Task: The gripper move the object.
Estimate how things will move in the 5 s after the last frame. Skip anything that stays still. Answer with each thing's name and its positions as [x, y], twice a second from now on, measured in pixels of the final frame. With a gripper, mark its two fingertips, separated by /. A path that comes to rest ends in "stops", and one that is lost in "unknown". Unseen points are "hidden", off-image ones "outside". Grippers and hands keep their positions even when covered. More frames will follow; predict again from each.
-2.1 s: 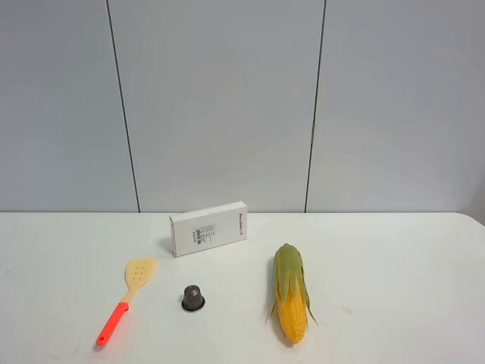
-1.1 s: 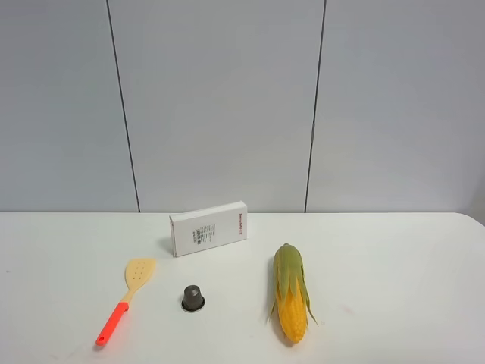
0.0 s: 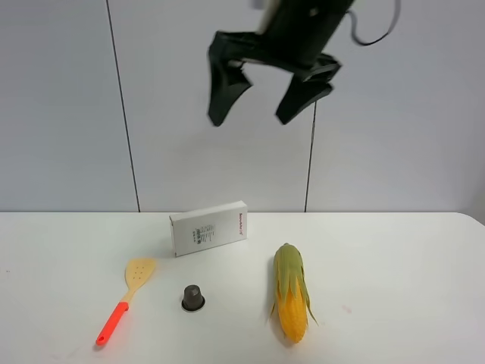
dark coffee capsule: [193, 299] [193, 299] [193, 299] [193, 299] [193, 299] [193, 299] [193, 299] [193, 299] [193, 297] [192, 286] [192, 267]
black robot gripper: [216, 124]/[281, 121] [161, 234]/[223, 209] [161, 278]/[214, 241] [150, 296]/[204, 261] [157, 309]/[206, 273] [169, 318]/[215, 280] [177, 319]/[215, 287] [184, 315]/[211, 292] [187, 311]/[207, 295] [187, 301]/[205, 287] [186, 281]/[205, 268]

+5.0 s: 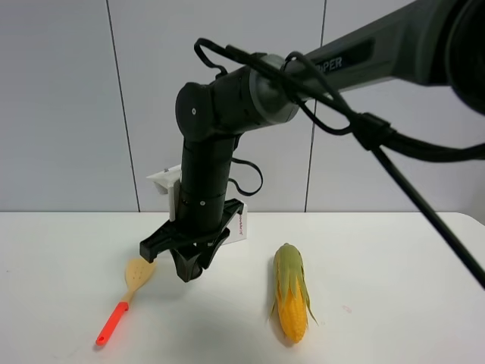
dark coffee capsule: [192, 267] [223, 233] [254, 200] [295, 155] [358, 142] [433, 161] [463, 197] [402, 242] [387, 273] [378, 281] [376, 284]
black robot gripper: [186, 281]/[205, 268] [216, 246]/[236, 235] [247, 212]/[266, 203] [287, 166]/[307, 160] [349, 155]/[372, 148] [422, 176]/[448, 168] [451, 212]/[478, 206] [393, 253]/[416, 250] [379, 284]/[401, 280] [370, 291]/[392, 287] [369, 293]/[390, 288]

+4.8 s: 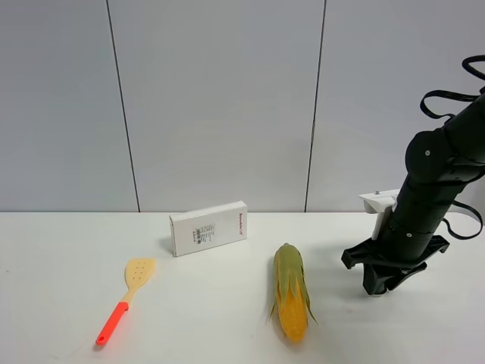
black robot gripper: [369, 293]/[390, 289] [370, 293]/[390, 287] [370, 292]/[390, 287] [356, 299]/[407, 285] [356, 272]/[410, 257] [369, 212]/[428, 197] [400, 155]/[466, 137] outside outside outside outside

